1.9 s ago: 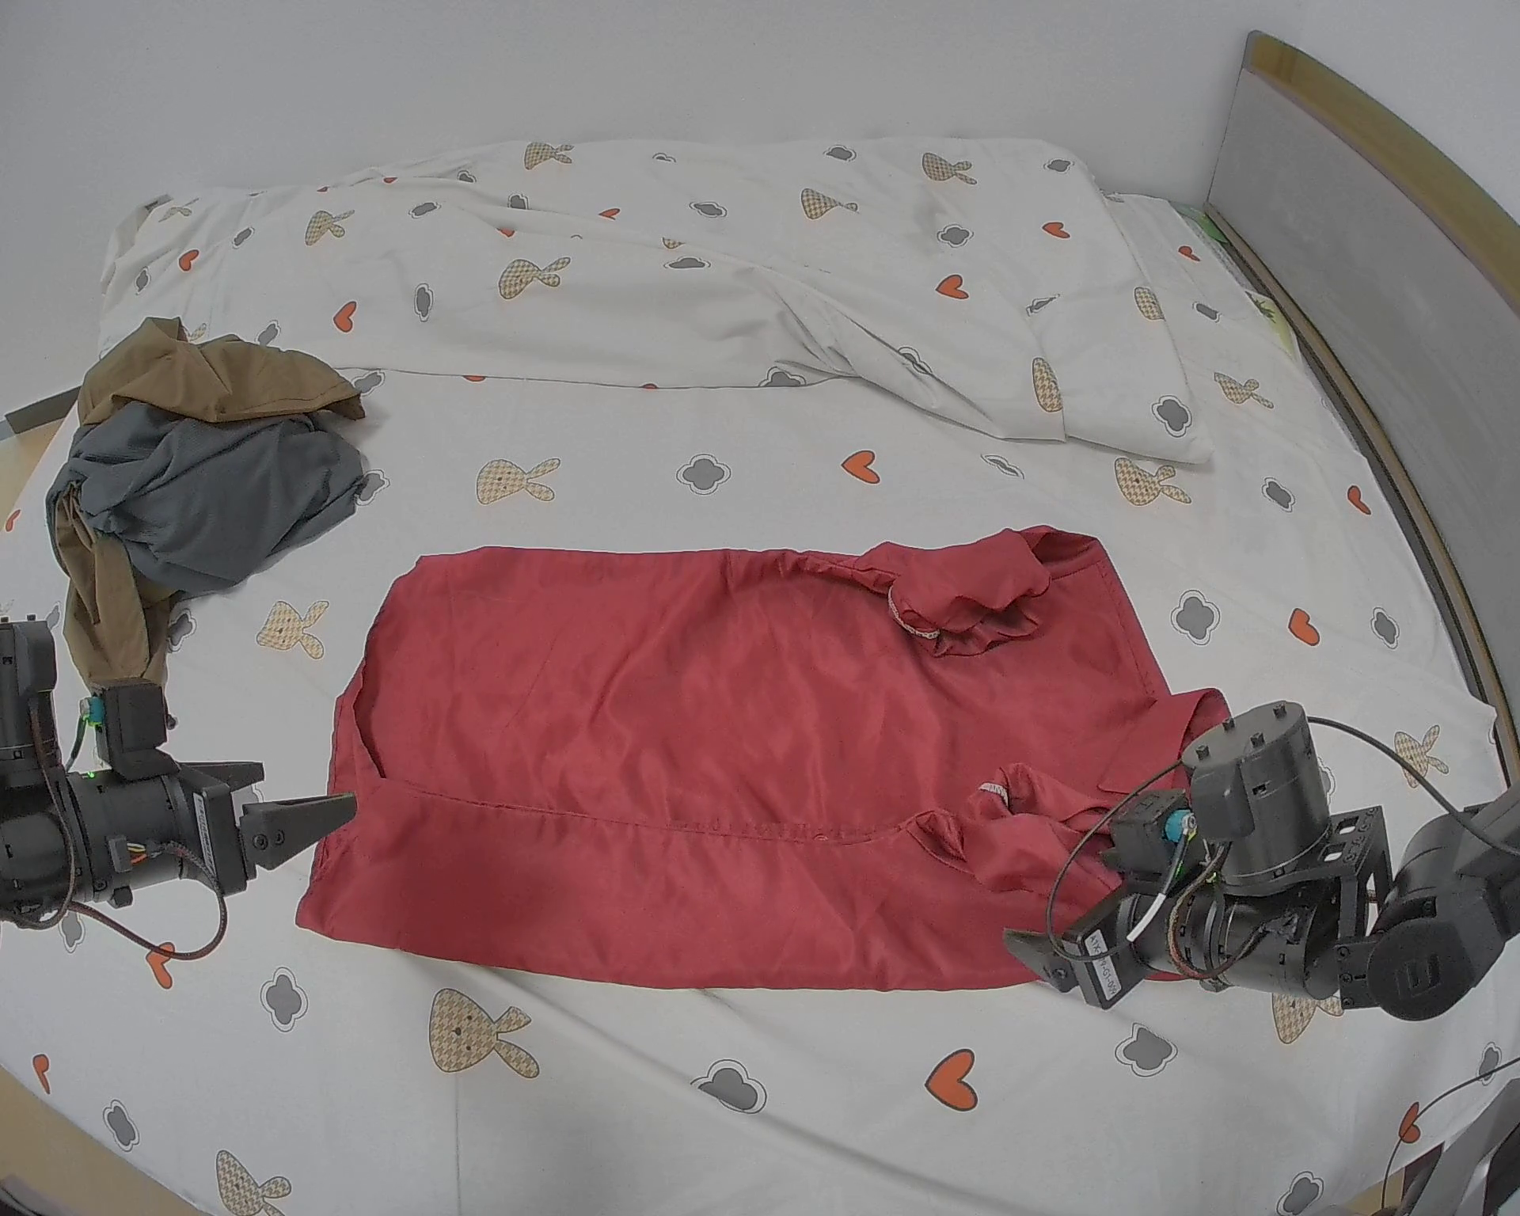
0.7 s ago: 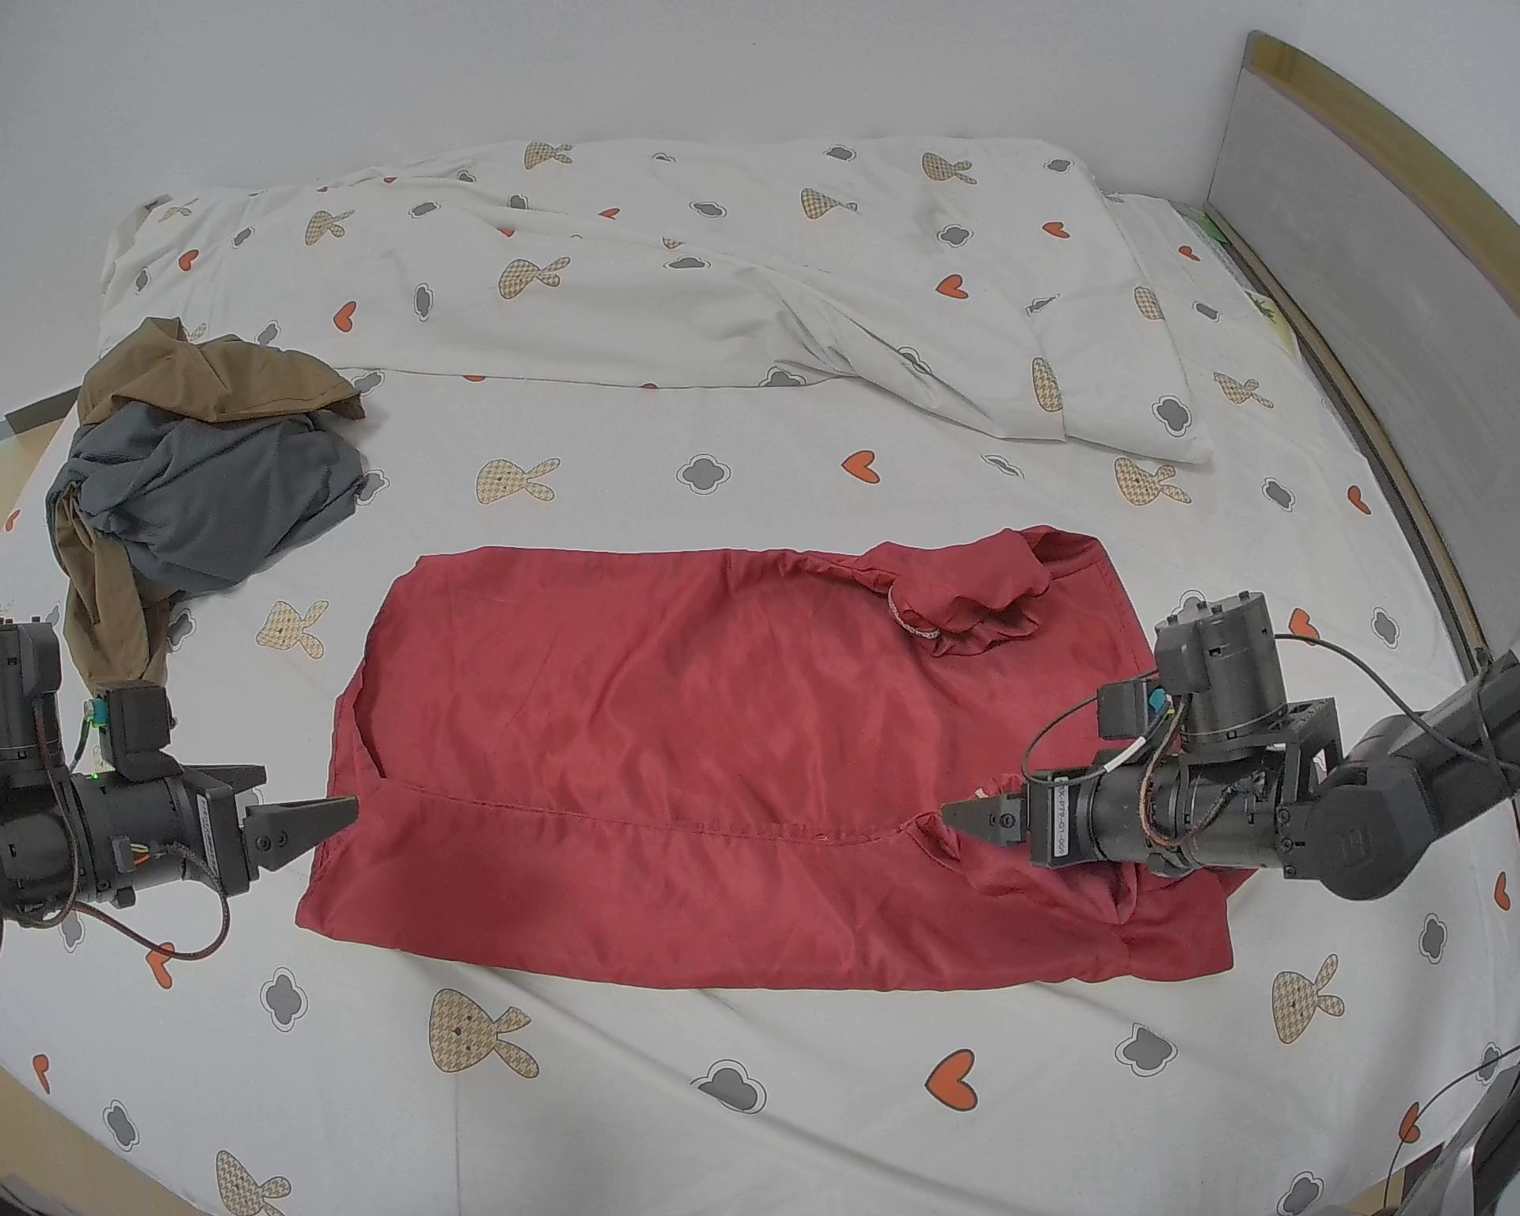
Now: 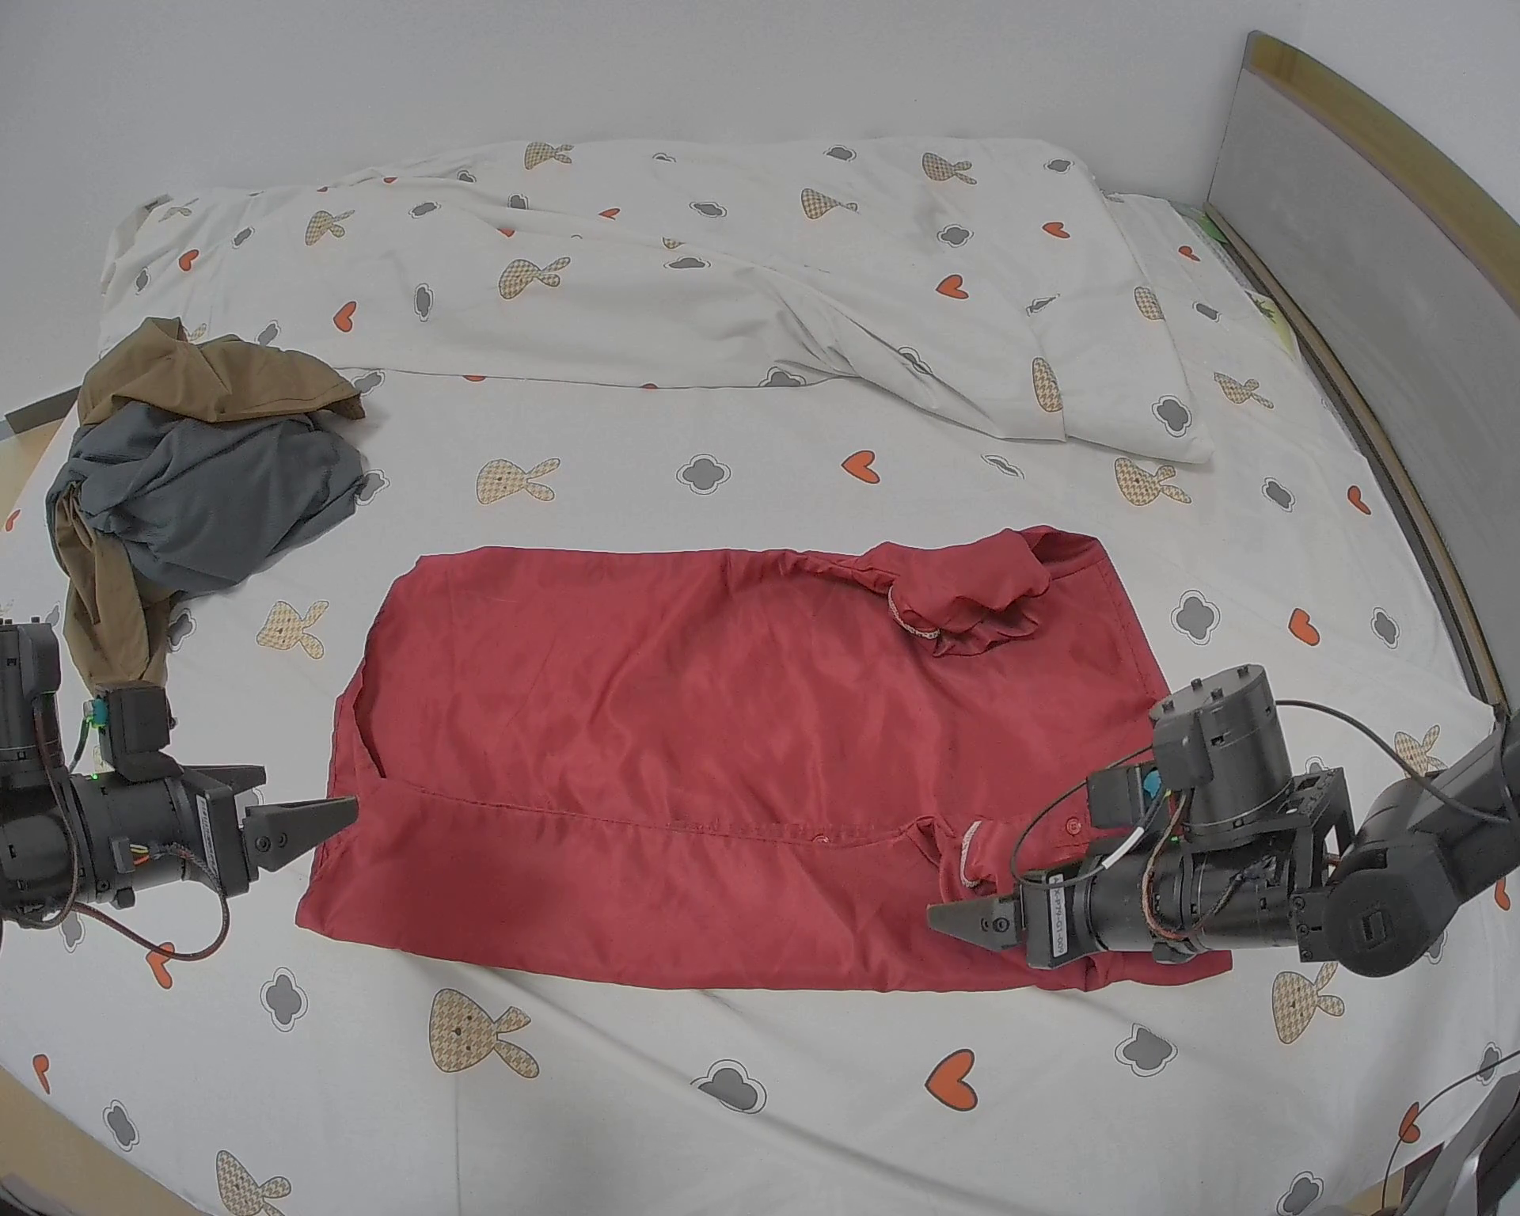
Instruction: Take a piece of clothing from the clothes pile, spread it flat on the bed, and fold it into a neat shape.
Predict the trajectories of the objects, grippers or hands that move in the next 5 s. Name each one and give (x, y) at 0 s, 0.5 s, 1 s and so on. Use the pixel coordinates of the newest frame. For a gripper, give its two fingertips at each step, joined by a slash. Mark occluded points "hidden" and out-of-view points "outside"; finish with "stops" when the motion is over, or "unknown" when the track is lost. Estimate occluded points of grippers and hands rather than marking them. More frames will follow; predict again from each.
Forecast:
robot's left gripper: (269, 767)/(356, 798) (268, 767)/(355, 797) (268, 765)/(355, 796) (268, 766)/(355, 796) (268, 765)/(355, 796) (268, 765)/(355, 796) (269, 766)/(356, 797) (272, 770)/(359, 800) (274, 772)/(361, 802) (276, 783)/(363, 814) (281, 832)/(371, 858)
robot's right gripper: (930, 897)/(1041, 869) (925, 934)/(1035, 903) (918, 895)/(1030, 862) (861, 953)/(974, 916) (892, 934)/(1004, 895) (995, 943)/(1090, 917) (991, 804)/(1087, 801) (1000, 588)/(1112, 628) (929, 563)/(1032, 644) (903, 554)/(998, 633) (918, 509)/(993, 587)

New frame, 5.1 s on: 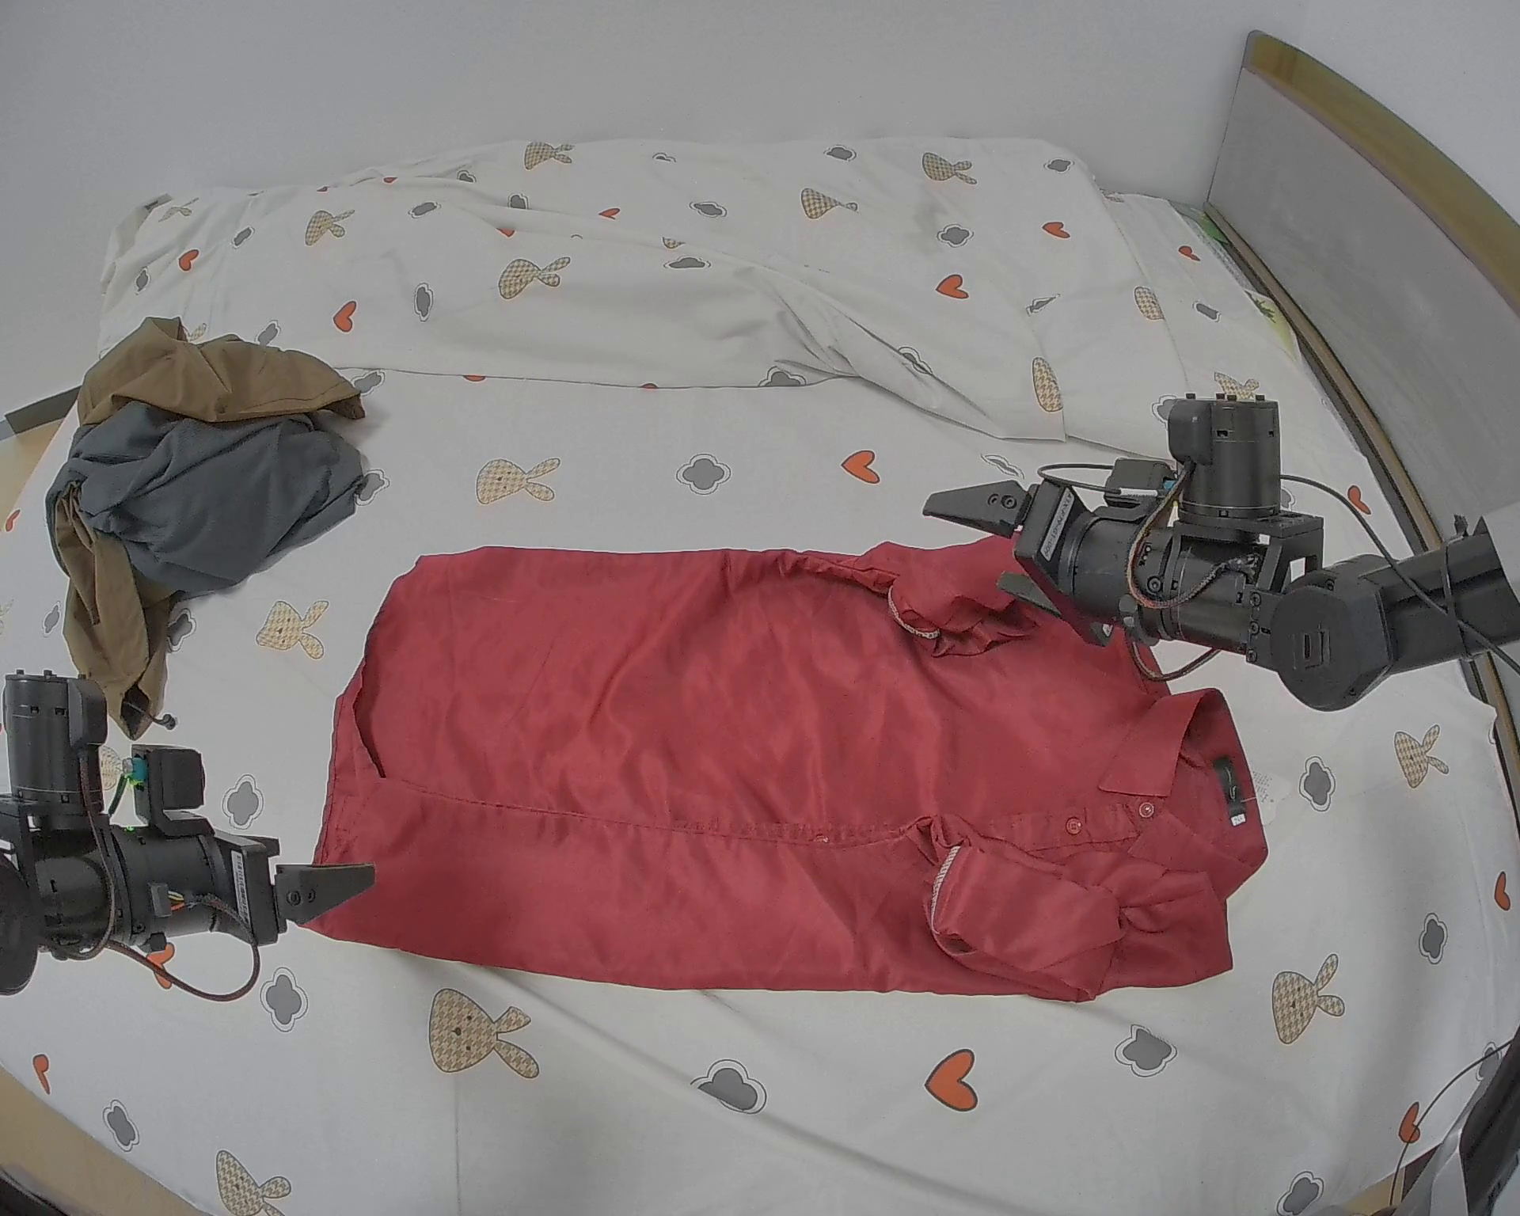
robot's left gripper: (282, 838)/(373, 863) (275, 841)/(365, 862) (253, 835)/(347, 856) (251, 844)/(345, 868) (262, 735)/(358, 756) (300, 556)/(395, 624) (401, 530)/(487, 598) (436, 544)/(521, 615) (463, 544)/(547, 618) (478, 559)/(560, 635) (511, 605)/(516, 610)
robot's right gripper: (929, 494)/(1002, 572) (951, 525)/(1021, 600) (953, 531)/(1020, 602) (978, 546)/(983, 551) (996, 567)/(1001, 572) (1009, 564)/(1013, 569) (1005, 575)/(1010, 581) (1040, 605)/(1045, 610) (1050, 600)/(1055, 606) stops

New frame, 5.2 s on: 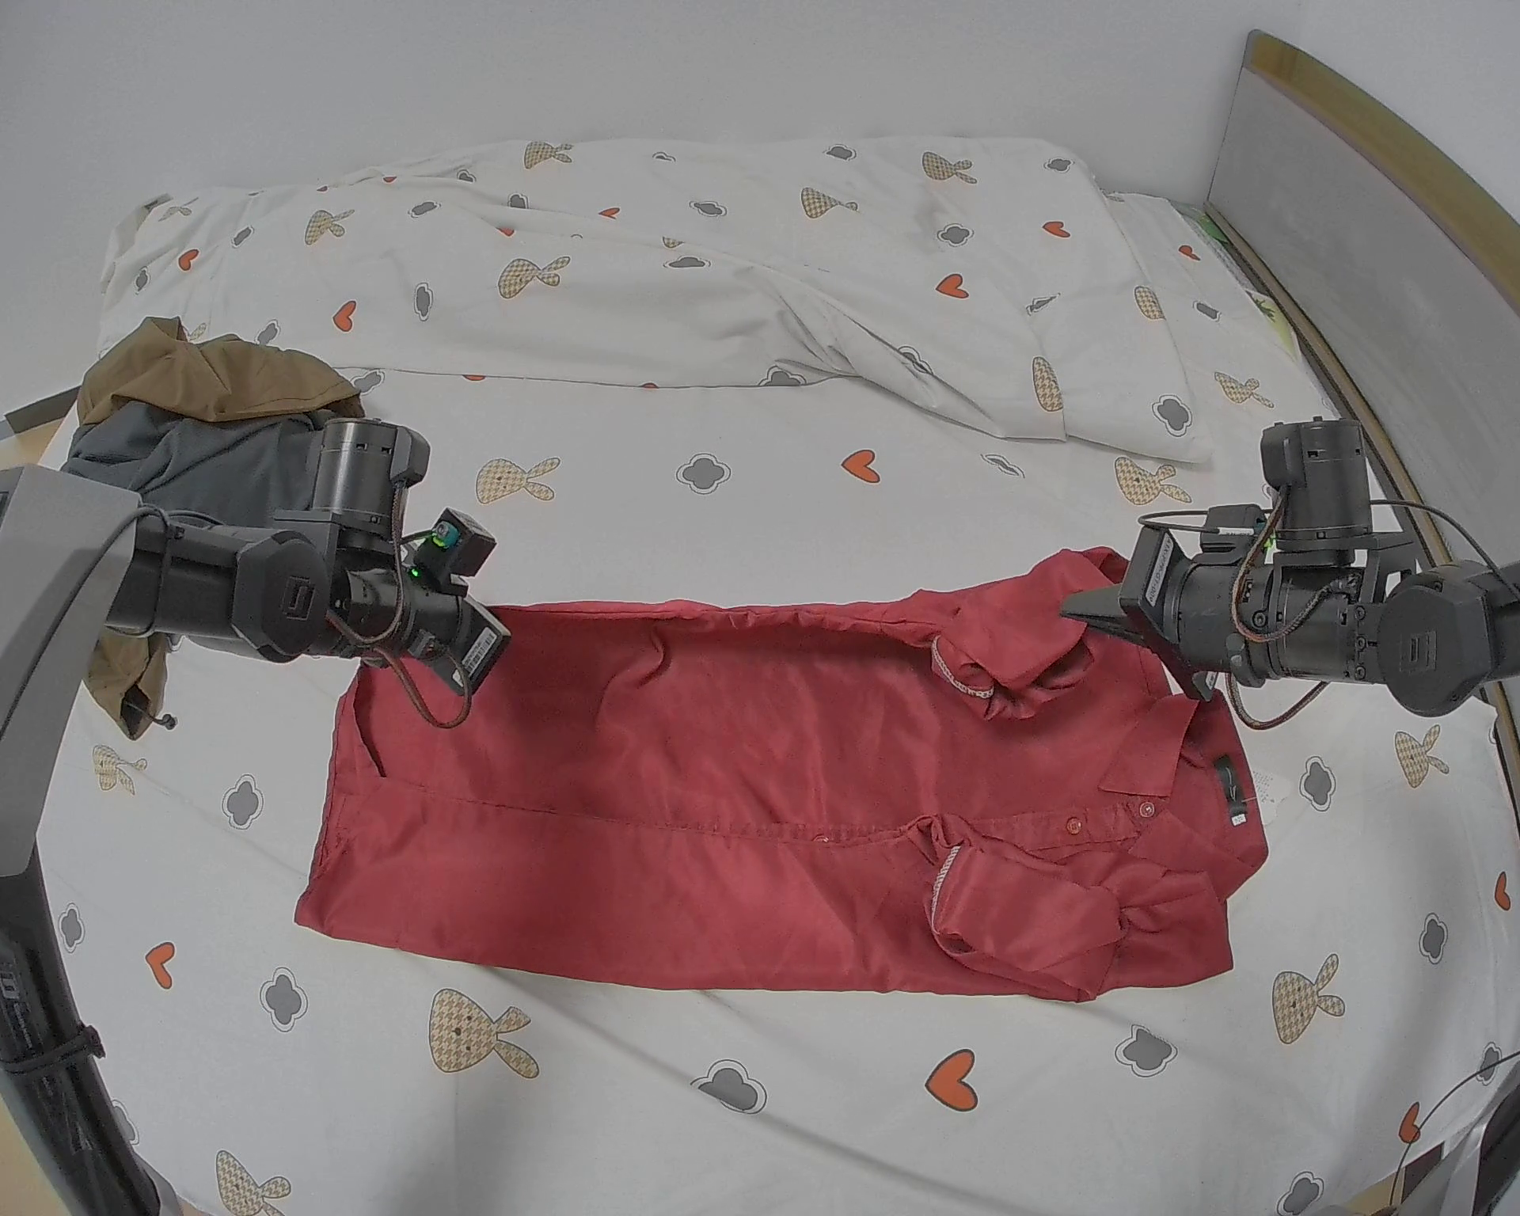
red button-up shirt: (779, 788) (789, 803) (790, 813) stops
robot's left gripper: (498, 618)/(502, 621) (477, 708)/(480, 712) (469, 759)/(473, 763) (433, 735)/(506, 806) (362, 693)/(447, 764) (339, 668)/(426, 736) (331, 684)/(418, 751) (332, 688)/(419, 755) (325, 682)/(413, 748) (320, 693)/(408, 758) (283, 696)/(371, 759)
robot's right gripper: (1067, 595)/(1071, 601) (1085, 625)/(1090, 631) (1102, 704)/(1107, 709) (1071, 708)/(1140, 765) (1091, 700)/(1167, 762) (1088, 700)/(1163, 761) (1019, 686)/(1090, 744) (1051, 738)/(1059, 745) (1107, 728)/(1114, 735) (1114, 747)/(1122, 754) (1110, 758)/(1127, 774)

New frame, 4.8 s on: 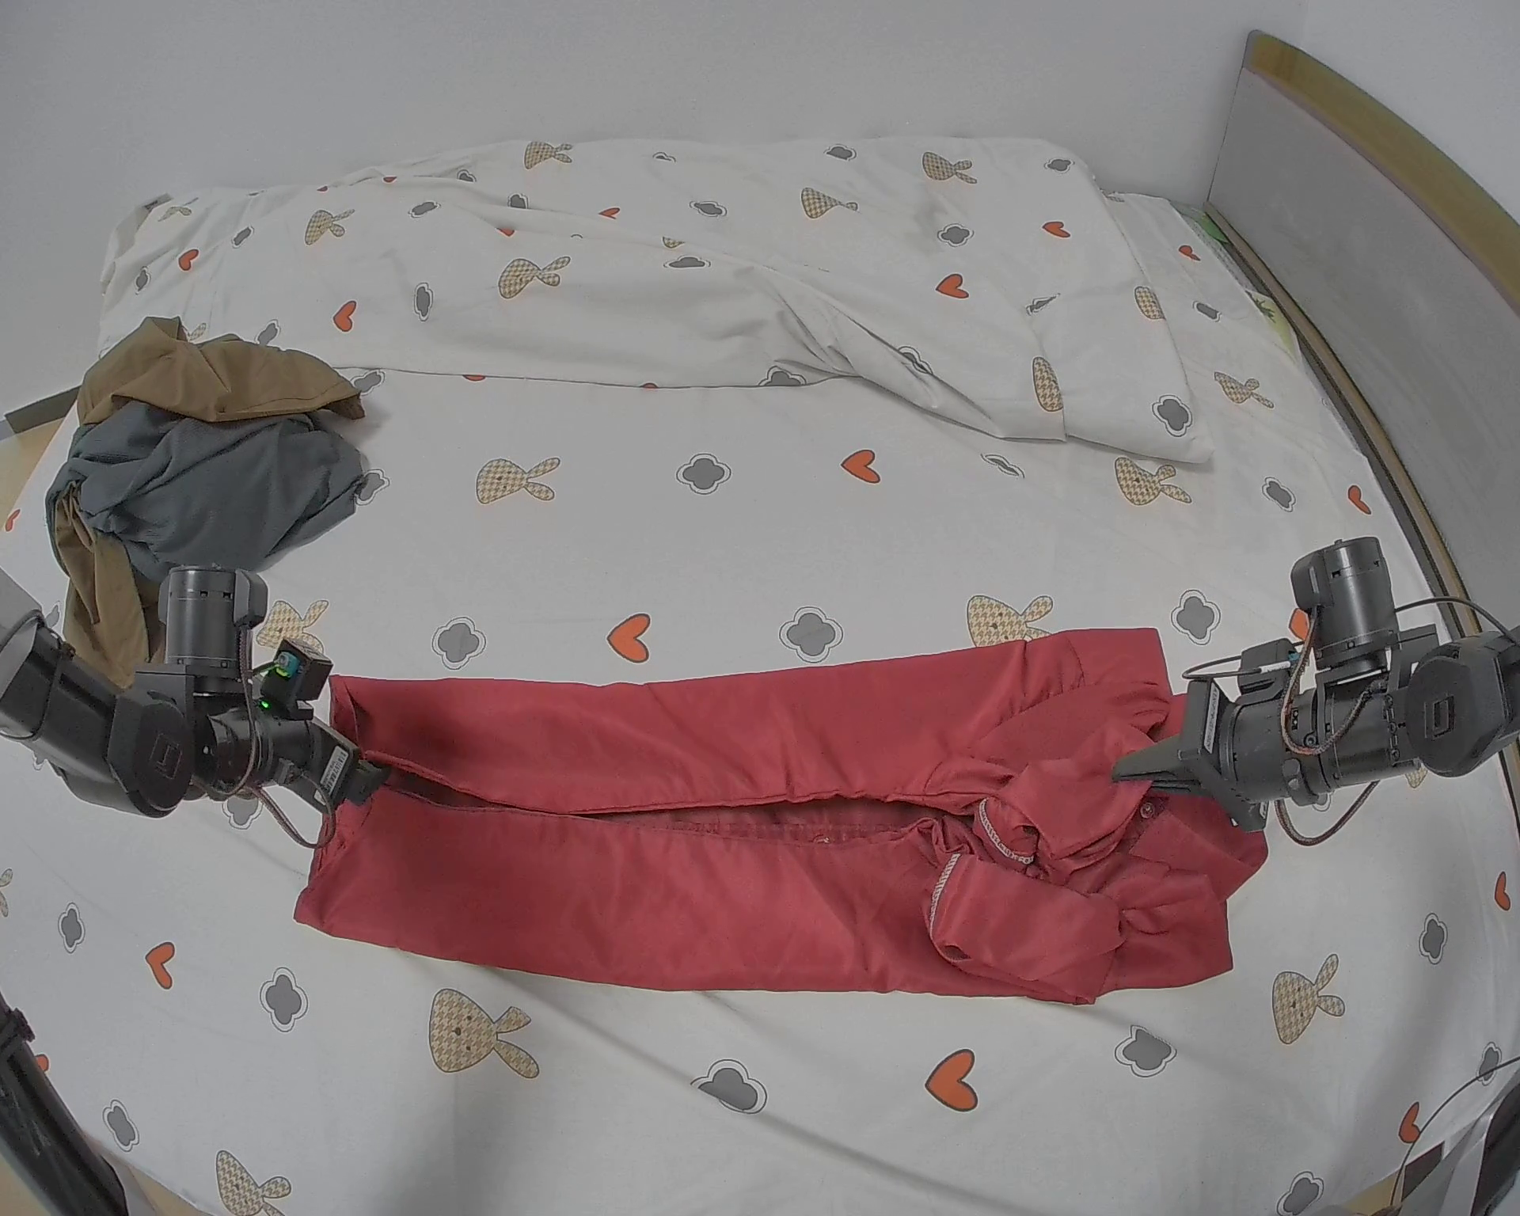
robot's left gripper: (300, 699)/(389, 762) (236, 686)/(324, 743) (196, 662)/(287, 680) (185, 653)/(270, 632) (184, 648)/(268, 627) (184, 649)/(268, 628) (184, 651)/(268, 630) (186, 656)/(270, 636) stops
robot's right gripper: (1117, 761)/(1124, 768) (1089, 734)/(1160, 796) (1138, 759)/(1226, 754) (1045, 775)/(1156, 712) (1063, 748)/(1175, 681) (1072, 773)/(1180, 695) (1041, 785)/(1145, 710) (1056, 754)/(1109, 718) (1089, 737)/(1097, 732) (1123, 777)/(1131, 774) (1087, 744)/(1095, 743)

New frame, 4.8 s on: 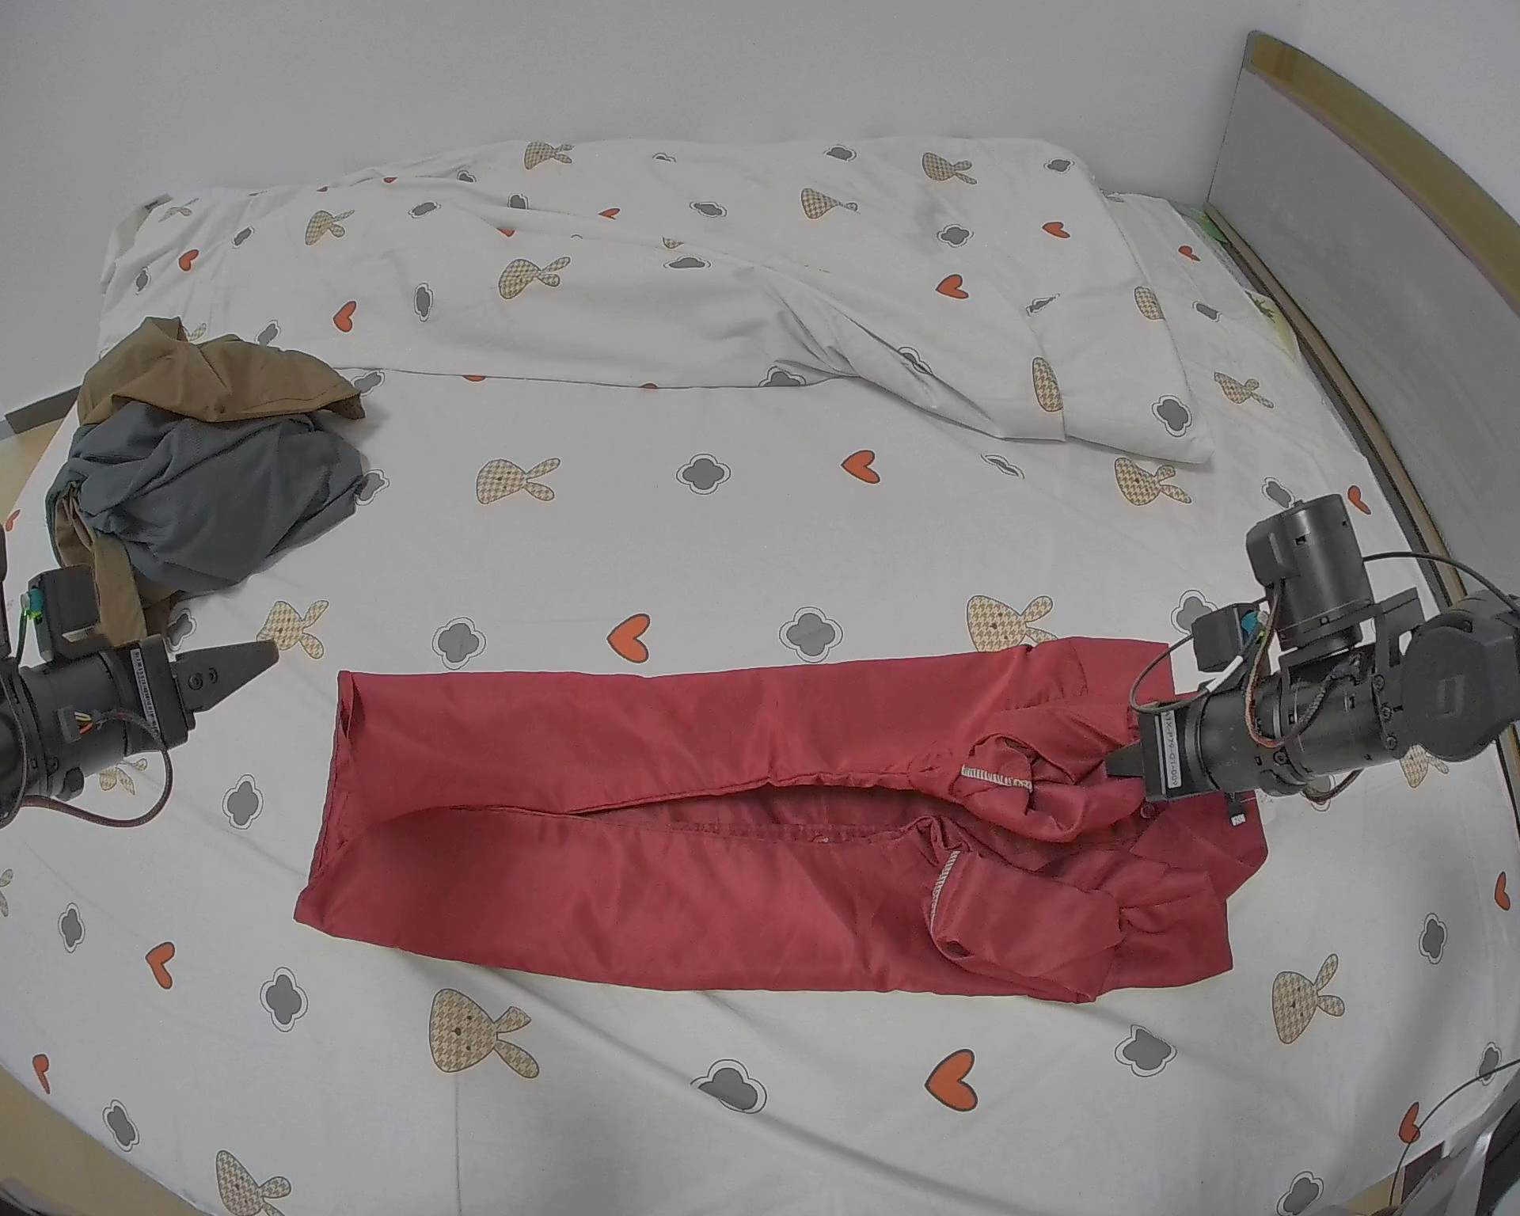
robot's right gripper: (1111, 750)/(1119, 749) (1071, 713)/(1078, 713) (1028, 693)/(1109, 696) (1061, 720)/(1160, 724) (1023, 744)/(1123, 766) (1017, 756)/(1076, 770) (1060, 780)/(1067, 781) (1096, 754)/(1104, 756) (1031, 716)/(1039, 718) (1001, 688)/(1008, 690) (962, 671)/(1061, 701)

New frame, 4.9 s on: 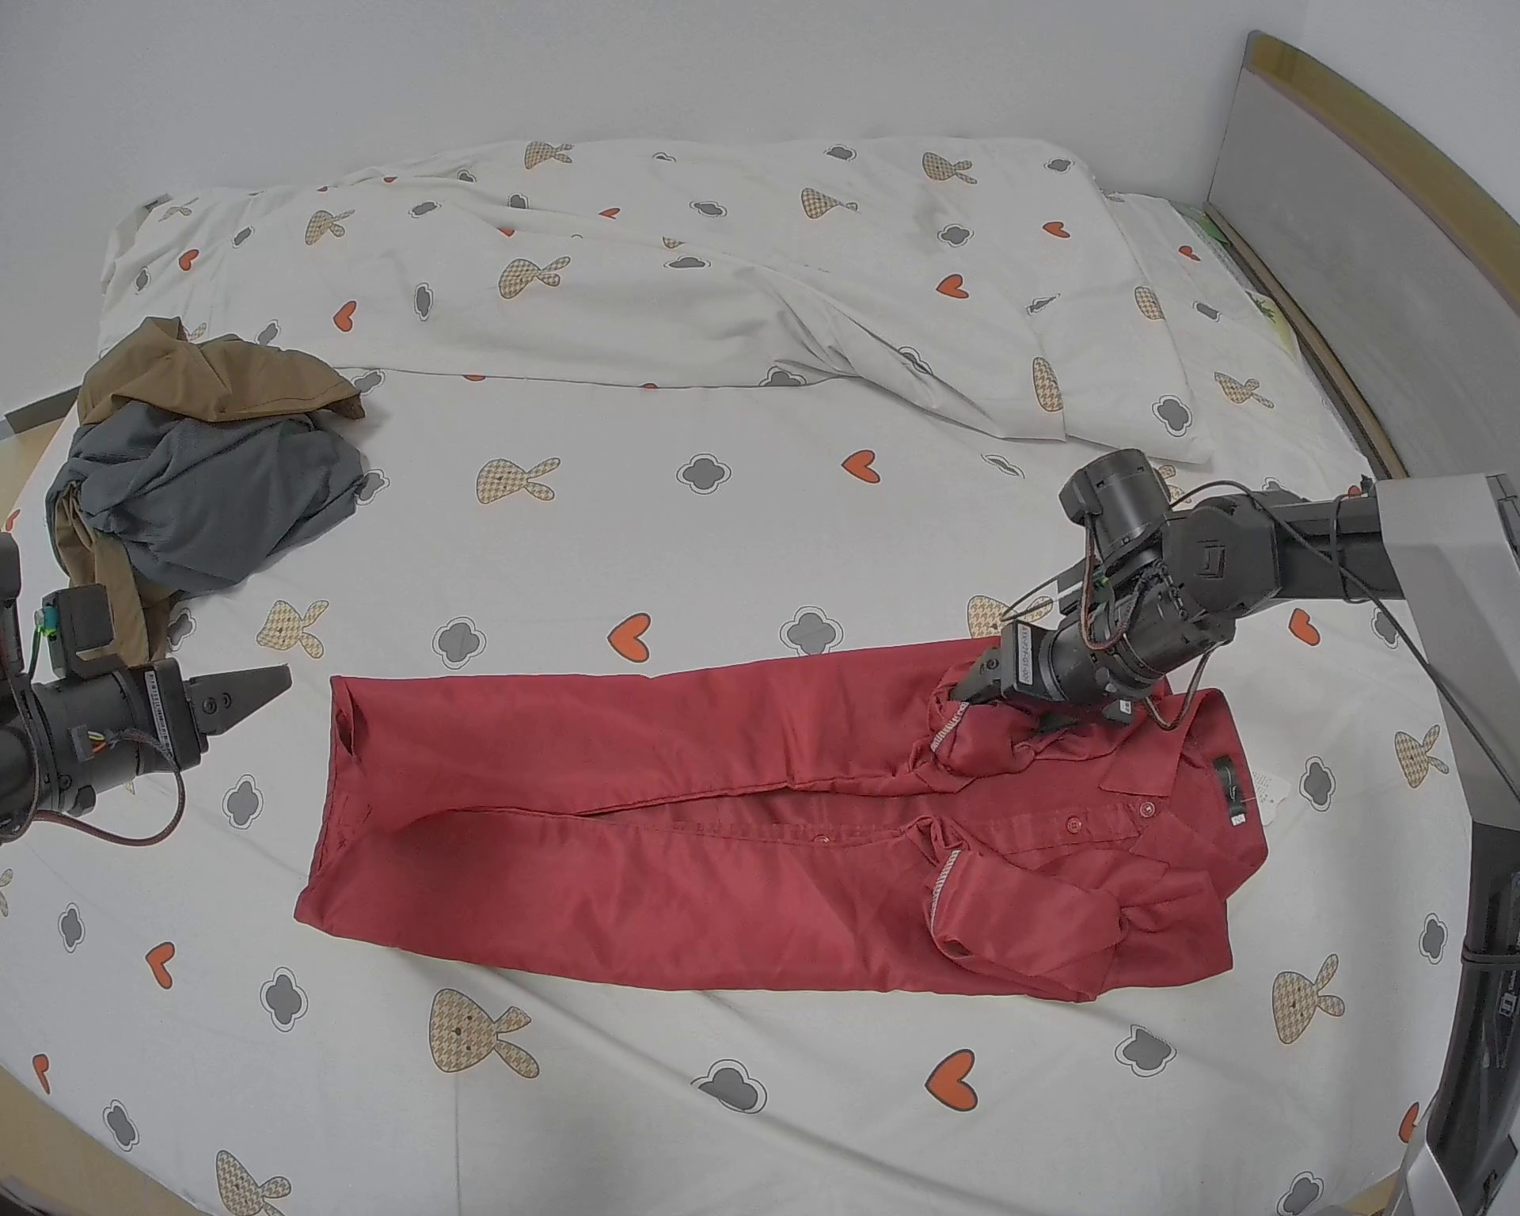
robot's left gripper: (203, 683)/(289, 670) (208, 689)/(294, 678) (216, 697)/(302, 686) (285, 735)/(366, 726) (352, 764)/(424, 756) (370, 740)/(442, 732) (393, 696)/(397, 695) (385, 648)/(388, 647) (383, 674)/(392, 673) (307, 658)/(378, 657) (310, 718)/(356, 723)
robot's right gripper: (960, 690)/(1042, 713) (1013, 669)/(1117, 701) (951, 638)/(1039, 677) (976, 690)/(1049, 725) (1263, 619)/(1268, 694) (1320, 629)/(1305, 694) (1329, 635)/(1310, 698) (1326, 644)/(1307, 705) (1319, 656)/(1299, 716) stops

